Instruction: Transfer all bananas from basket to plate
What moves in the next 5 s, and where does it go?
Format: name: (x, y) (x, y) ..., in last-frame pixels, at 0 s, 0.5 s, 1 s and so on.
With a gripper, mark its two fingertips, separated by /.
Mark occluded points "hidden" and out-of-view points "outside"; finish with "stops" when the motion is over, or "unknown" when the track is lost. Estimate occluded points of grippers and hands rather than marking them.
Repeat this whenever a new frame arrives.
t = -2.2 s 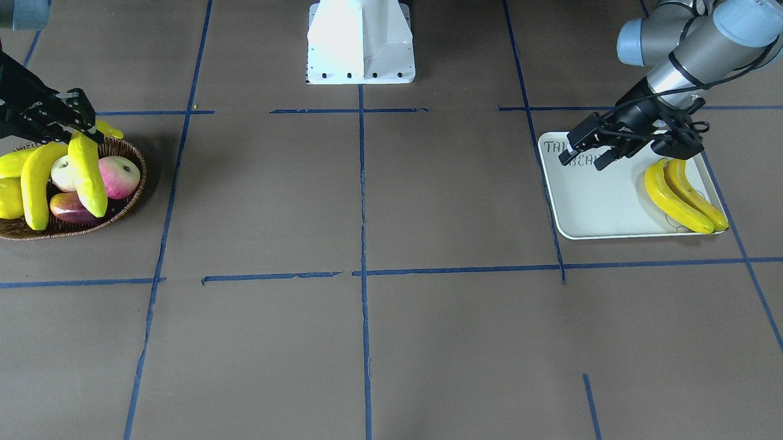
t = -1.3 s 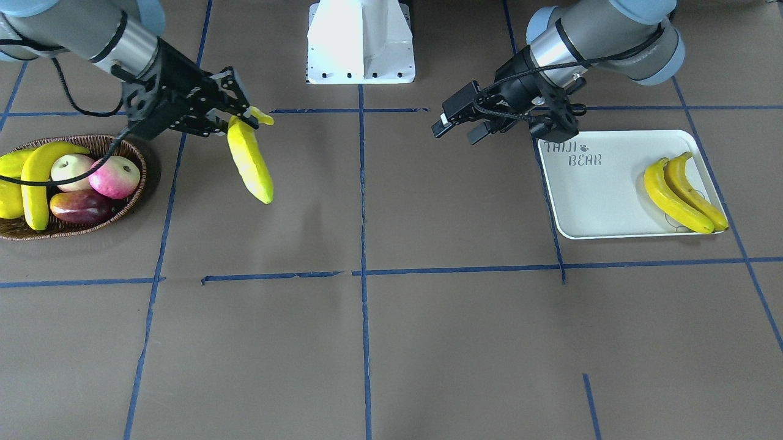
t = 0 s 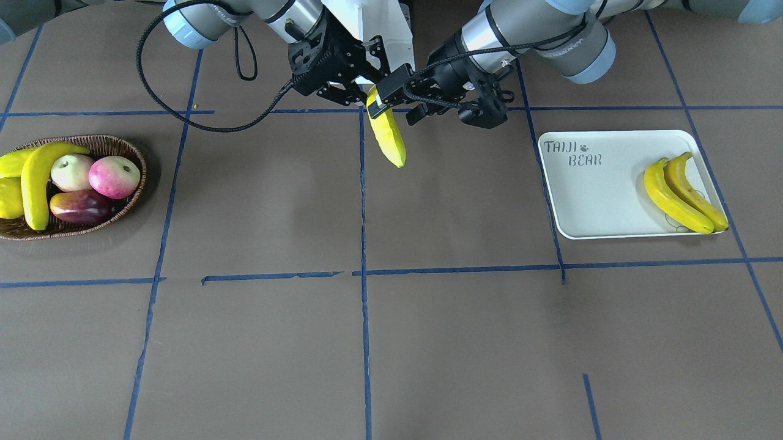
yellow banana: (385, 128) (389, 127) (409, 131) (463, 145) (517, 160) (567, 172) (599, 175) (631, 178) (641, 186) (640, 192) (639, 195)
robot's left gripper: (406, 121)/(372, 114) (397, 127)/(364, 121) (386, 129)/(367, 125) (386, 130)/(374, 128) (431, 153)/(420, 153) (586, 187)/(577, 191) (625, 185)/(615, 190) (633, 187)/(623, 193) (641, 193)/(631, 198) (665, 197)/(648, 205) (682, 182)/(651, 193)
robot's right gripper: (393, 97)/(378, 107) (397, 92)/(383, 103) (398, 91)/(383, 102) (406, 74)/(369, 101) (361, 78)/(321, 105) (238, 145)/(193, 159) (195, 155)/(149, 169) (192, 157)/(145, 170) (193, 158)/(146, 171) (193, 157)/(147, 170) (172, 149)/(125, 162)

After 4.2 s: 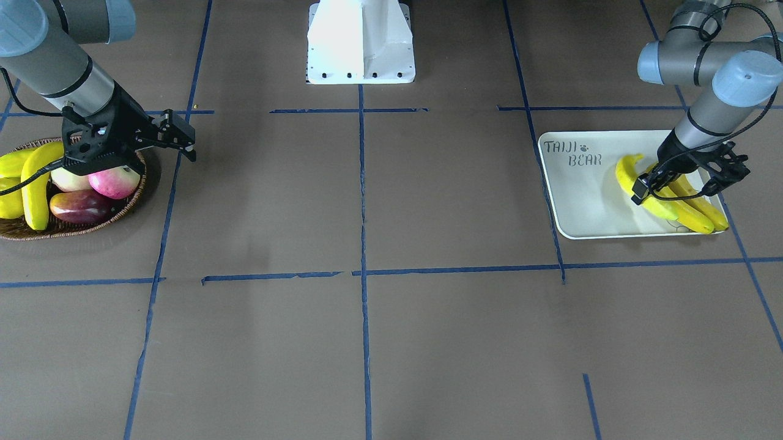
robot's left gripper: (647, 195)/(635, 201) (679, 195)/(656, 206) (675, 176)/(644, 185) (669, 172)/(637, 180) (666, 172)/(634, 179) (664, 172)/(632, 179) stops
robot's right gripper: (193, 158)/(147, 170) (191, 154)/(144, 166) (143, 144)/(94, 158) (83, 138)/(34, 153) (59, 153)/(10, 165) (39, 165)/outside (39, 171)/(2, 175) (42, 177)/(7, 179) (49, 179)/(15, 180) (55, 178)/(25, 180) (53, 178)/(29, 180)

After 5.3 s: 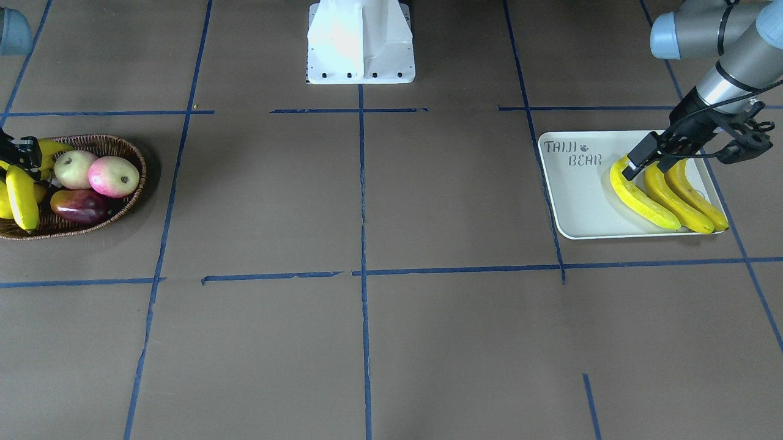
yellow banana: (23, 185) (21, 170) (23, 155) (127, 152) (232, 149) (288, 141) (331, 132) (375, 122) (386, 120) (397, 118) (403, 117)
robot's left gripper: (659, 171)/(627, 177) (658, 170)/(626, 177) (656, 171)/(623, 177) (648, 170)/(615, 172) (615, 165)/(582, 163) (524, 152)/(495, 153) (472, 139)/(439, 142) (442, 136)/(407, 143) (427, 135)/(391, 142) stops
robot's right gripper: (39, 178)/(14, 181) (3, 164)/outside (36, 145)/(6, 154) (143, 150)/(119, 163) (244, 139)/(222, 151) (306, 128)/(284, 140) (352, 123)/(330, 134) (384, 112)/(363, 123) (409, 108)/(388, 120) stops

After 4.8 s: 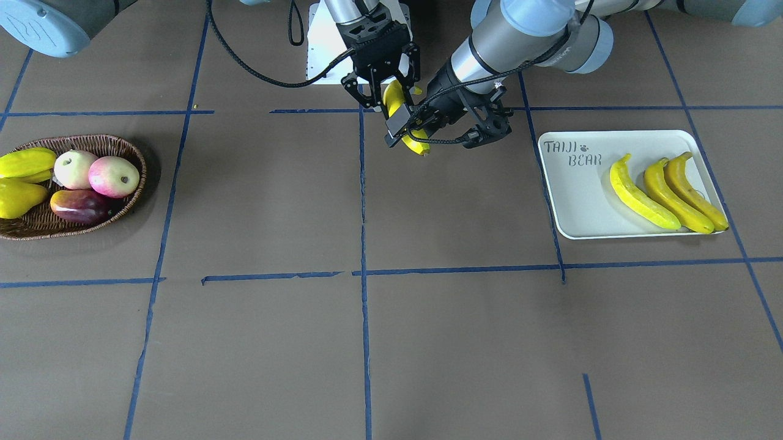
yellow banana: (403, 117) (403, 117) (403, 116) (404, 116) (409, 118) (430, 124) (502, 141) (574, 159) (601, 172) (609, 183) (617, 195)
robot's left gripper: (424, 134)/(389, 142) (413, 140)/(395, 145) (411, 138)/(392, 142) (412, 138)/(398, 141) (416, 139)/(403, 142) (429, 146)/(416, 150) (500, 174)/(488, 180) (590, 185)/(579, 192) (625, 191)/(614, 198) (643, 204)/(631, 213) (699, 195)/(667, 210)
robot's right gripper: (411, 107)/(390, 119) (411, 107)/(390, 118) (411, 106)/(390, 118) (411, 106)/(390, 118) (416, 96)/(384, 115) (398, 90)/(355, 114) (334, 105)/(288, 122) (247, 134)/(199, 152) (186, 140)/(138, 162) (179, 139)/(130, 162) (168, 141)/(118, 164)

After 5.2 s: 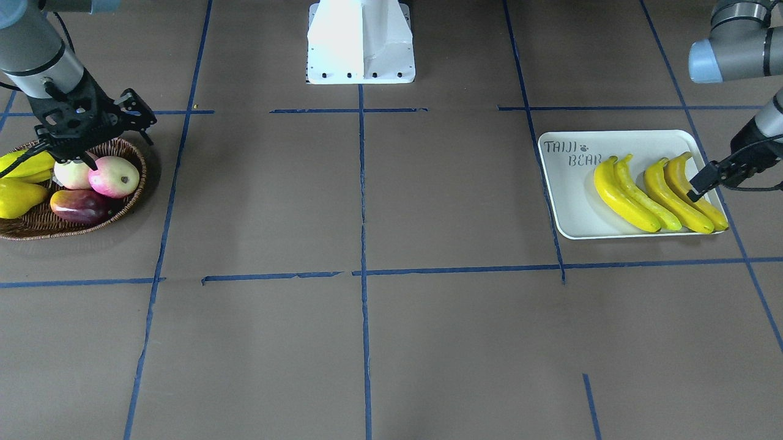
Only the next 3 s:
robot's left gripper: (725, 188)/(689, 200) outside/(754, 166) outside outside outside outside outside
robot's right gripper: (150, 143)/(99, 166) (37, 147)/outside outside outside outside outside outside

